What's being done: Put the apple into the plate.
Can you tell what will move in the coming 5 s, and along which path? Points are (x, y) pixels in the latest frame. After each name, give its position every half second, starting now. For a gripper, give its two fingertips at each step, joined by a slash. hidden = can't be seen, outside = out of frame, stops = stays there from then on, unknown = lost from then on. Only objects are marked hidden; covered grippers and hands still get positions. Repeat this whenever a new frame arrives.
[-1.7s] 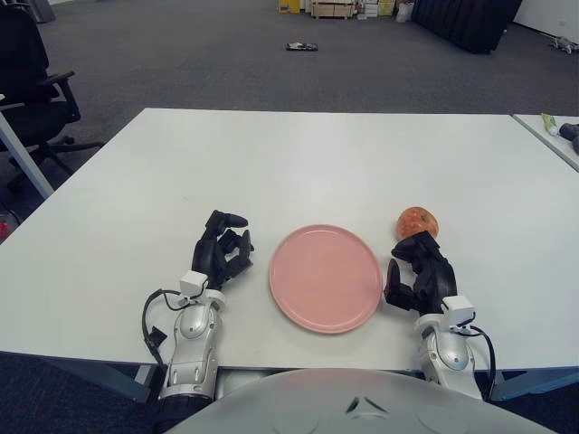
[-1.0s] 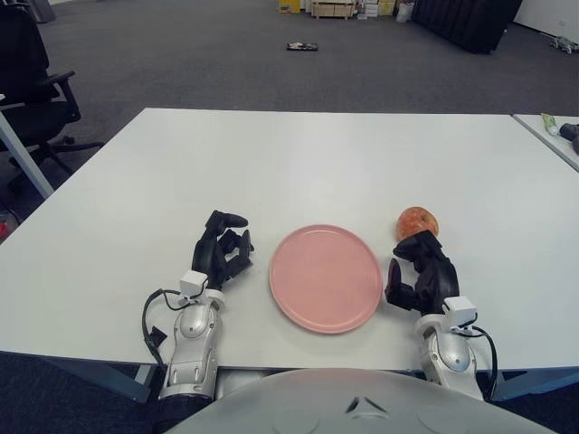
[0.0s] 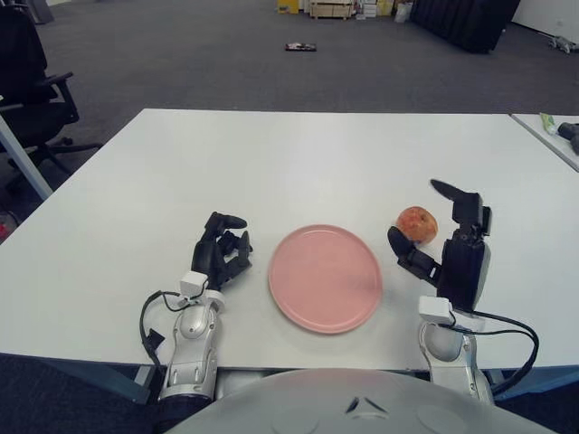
red apple: (417, 227) (417, 227) (417, 227) (417, 227) (417, 225) (418, 222) (420, 219) (423, 219) (427, 219) stops
right gripper: (392, 229)/(432, 182) (385, 222)/(437, 165) (381, 222)/(437, 161) (379, 228)/(430, 174) (382, 229)/(426, 183) (389, 228)/(426, 192) (394, 227)/(429, 195) (398, 227)/(430, 198) (402, 228)/(432, 199) stops

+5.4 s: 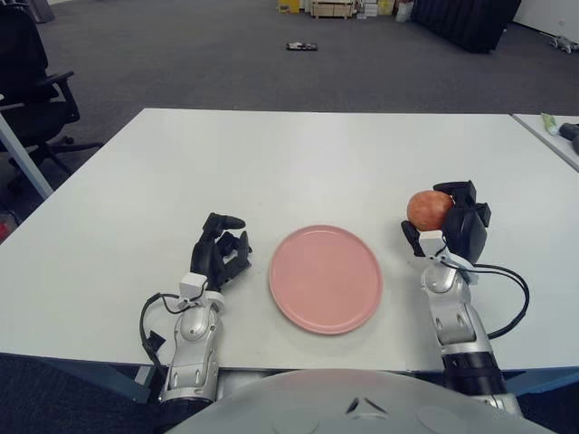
red apple: (431, 212) (414, 208) (367, 225) (339, 254) (329, 266) (327, 269) (326, 271) (324, 275) (319, 270) stops
right gripper: (404, 222)/(434, 187) (387, 221)/(415, 180) (349, 251)/(357, 193) (331, 288)/(318, 228) (324, 298)/(307, 244) (323, 299)/(305, 247) (321, 304)/(308, 244) (322, 315)/(306, 233) (332, 308)/(316, 209) (356, 273)/(351, 179) (381, 263)/(384, 192)

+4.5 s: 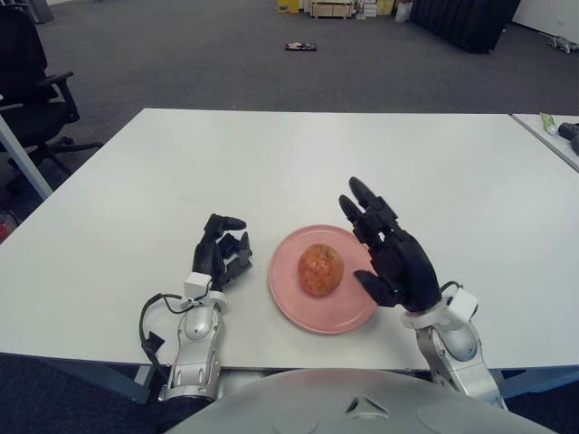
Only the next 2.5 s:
right gripper: (356, 273)/(351, 179) (381, 263)/(384, 192) (406, 253)/(417, 205) (422, 227)/(418, 221) (407, 242)/(404, 240) (406, 242)/(403, 240)

